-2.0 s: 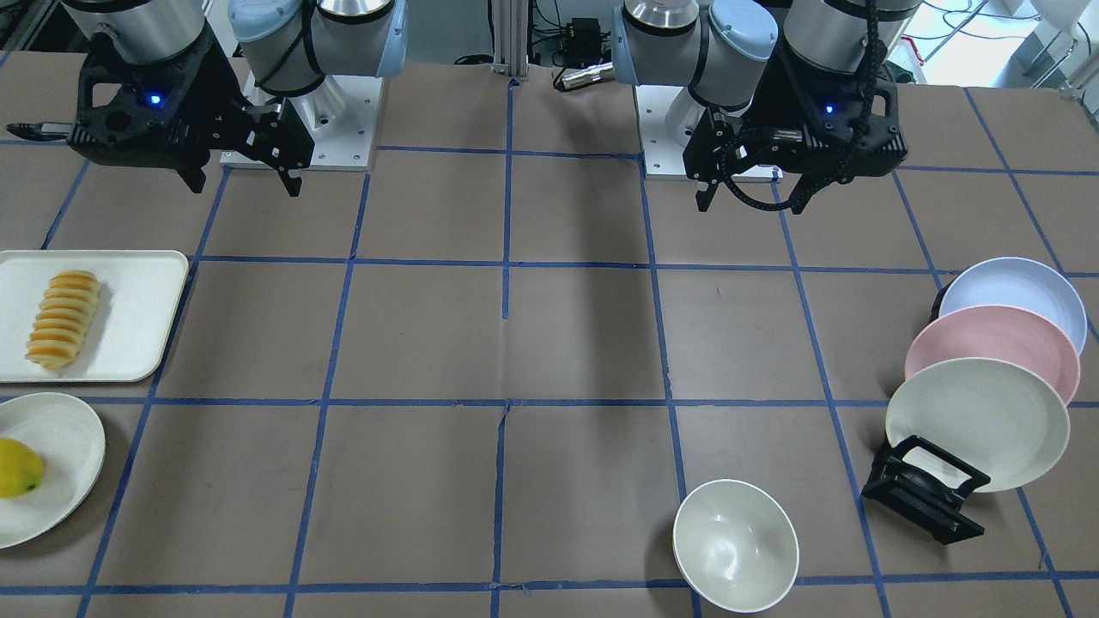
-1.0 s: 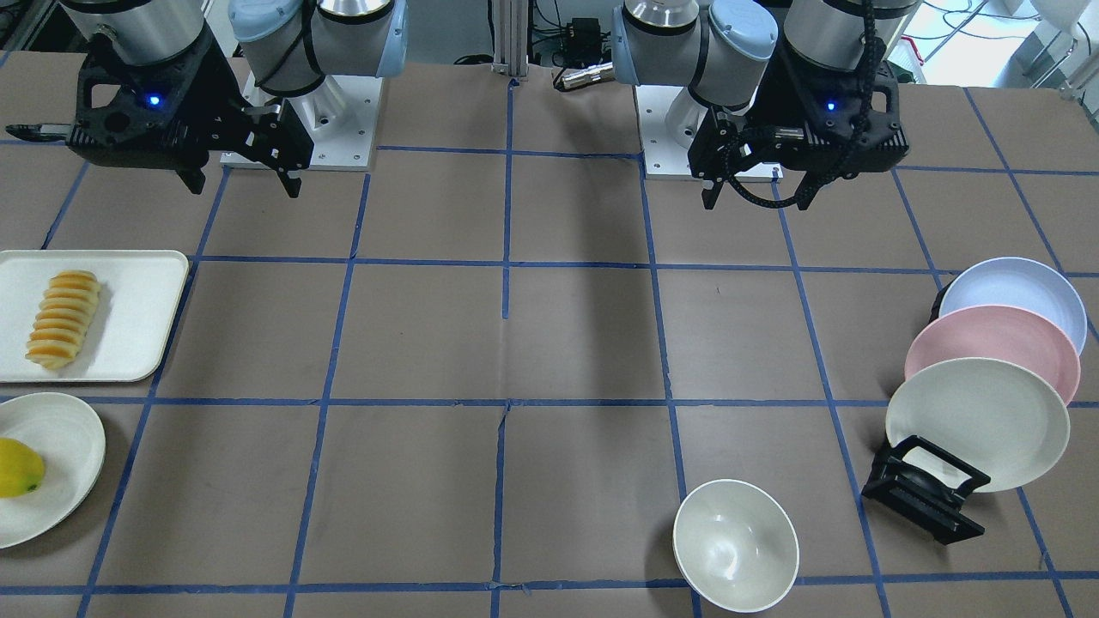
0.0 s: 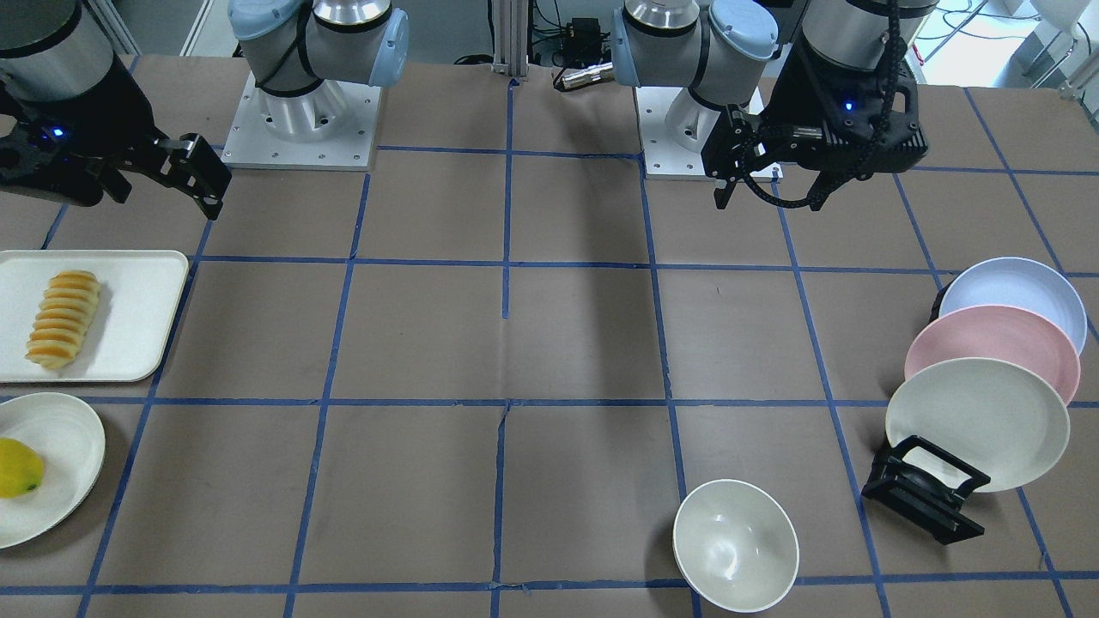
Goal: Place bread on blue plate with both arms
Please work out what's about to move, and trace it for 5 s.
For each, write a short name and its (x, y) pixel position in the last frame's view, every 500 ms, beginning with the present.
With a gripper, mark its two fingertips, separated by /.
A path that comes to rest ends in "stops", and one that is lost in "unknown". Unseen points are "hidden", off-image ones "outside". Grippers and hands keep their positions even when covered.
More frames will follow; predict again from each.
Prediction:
ridged yellow bread loaf: (62, 319) (62, 319) (62, 319) (62, 319) (62, 319) (62, 319) (63, 319) (63, 319) (57, 315) (48, 302) (69, 282)
robot's left gripper: (807, 205)/(722, 204) (805, 203)/(721, 201) (878, 206)/(798, 214) (1040, 196)/(995, 229) outside/(1093, 222) outside (1094, 231)/(1086, 271) (1072, 260)/(1066, 295) (1059, 268)/(1050, 298) (1059, 259)/(1048, 289) (1040, 268)/(1034, 283)
robot's right gripper: (211, 216)/(126, 200) (136, 251)/(54, 232) (74, 294)/outside (42, 311)/outside (37, 334)/outside (75, 330)/(12, 323) (87, 329)/(26, 323) (91, 331)/(33, 324) (70, 329)/(49, 326) (52, 314)/(37, 312) (69, 293)/(60, 291)

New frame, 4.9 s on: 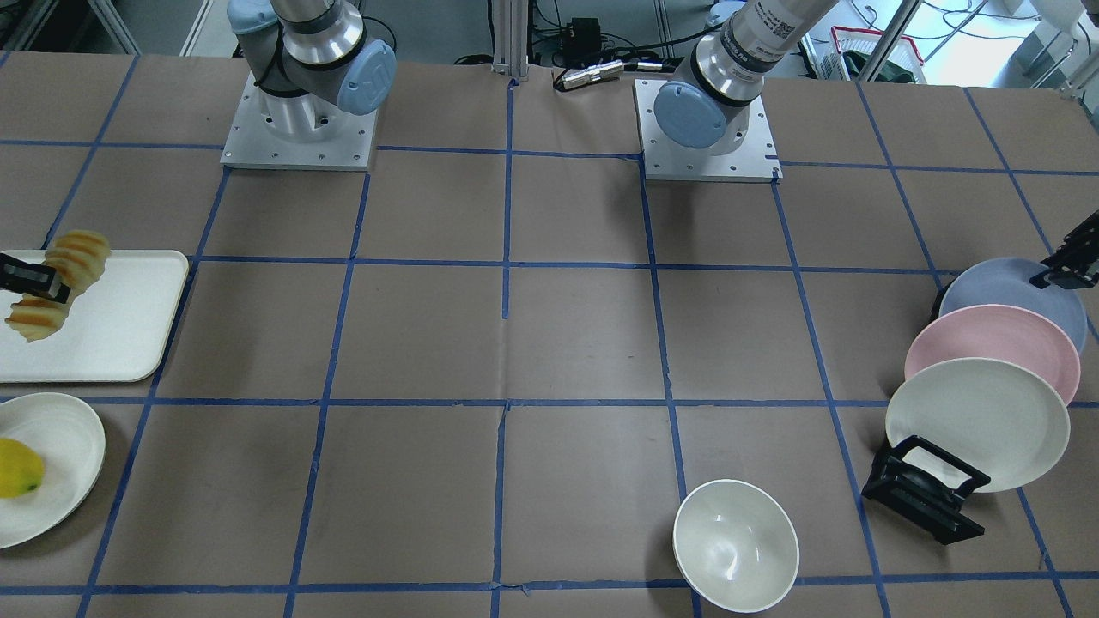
ridged yellow bread loaf: (58, 285) (123, 267) (177, 258) (224, 257) (271, 256) (295, 261) (315, 268) (336, 277) (369, 292) (418, 316) (464, 332)
blue plate: (1013, 321) (1011, 317) (997, 297) (977, 264) (956, 232) (812, 274) (679, 315) (568, 345) (502, 362) stops
robot's left gripper: (1044, 267)/(1036, 286) (1034, 270)/(1034, 270) (1043, 259)/(1043, 259) (1047, 212)/(1047, 212) (1004, 177)/(1004, 177) (884, 223)/(884, 223) (694, 327)/(694, 327) (582, 350)/(582, 350) (555, 327)/(555, 327) (563, 329)/(559, 331) (641, 317)/(594, 334)
robot's right gripper: (61, 297)/(52, 295) (122, 276)/(113, 274) (207, 267)/(198, 265) (270, 268)/(260, 266) (286, 267)/(276, 266) (301, 271)/(292, 270) (310, 274)/(300, 272) (334, 286)/(324, 285) (363, 297)/(353, 297) (419, 324)/(410, 324) (467, 340)/(458, 340)

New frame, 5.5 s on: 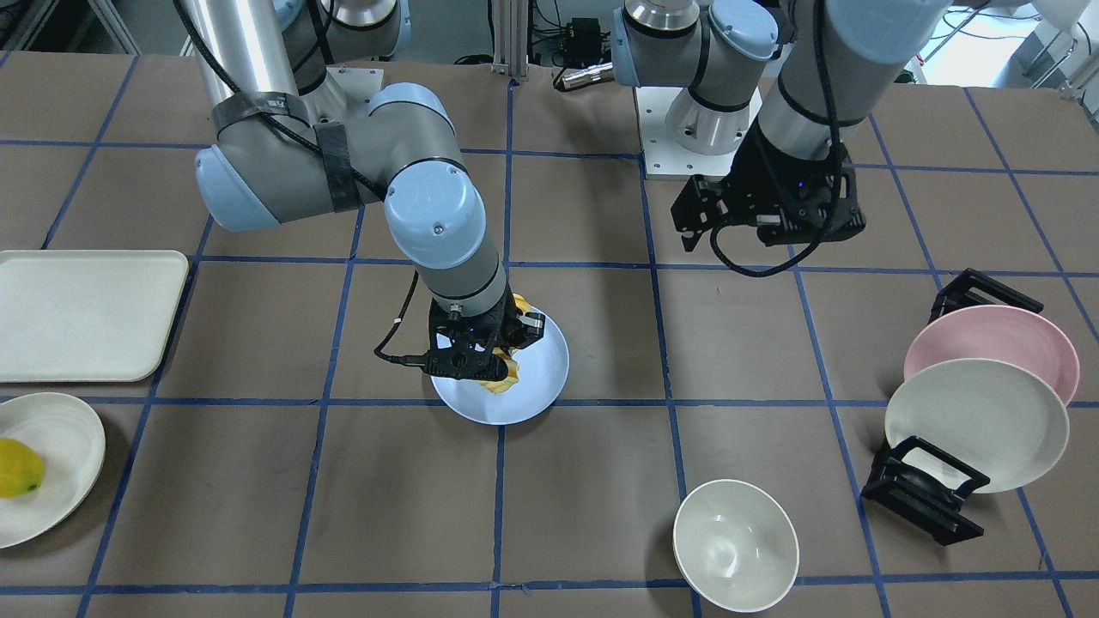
ridged yellow bread loaf: (507, 343) (514, 352) (516, 357) stops
robot's left gripper: (757, 245)/(685, 251) (796, 200)/(714, 200) (809, 220)/(722, 220) (804, 221)/(719, 221) (795, 222)/(711, 222) (790, 225)/(707, 223) (788, 221)/(704, 218) (806, 214)/(720, 213) (824, 210)/(736, 212) stops
robot's right gripper: (504, 350)/(495, 349) (509, 357)/(502, 356) (515, 360)/(507, 359) (508, 363)/(499, 362) (525, 364)/(480, 359) (515, 358)/(451, 351) (398, 325)/(324, 321) (254, 273)/(175, 253) (258, 235)/(177, 215) (293, 218)/(210, 205) (300, 210)/(216, 201)

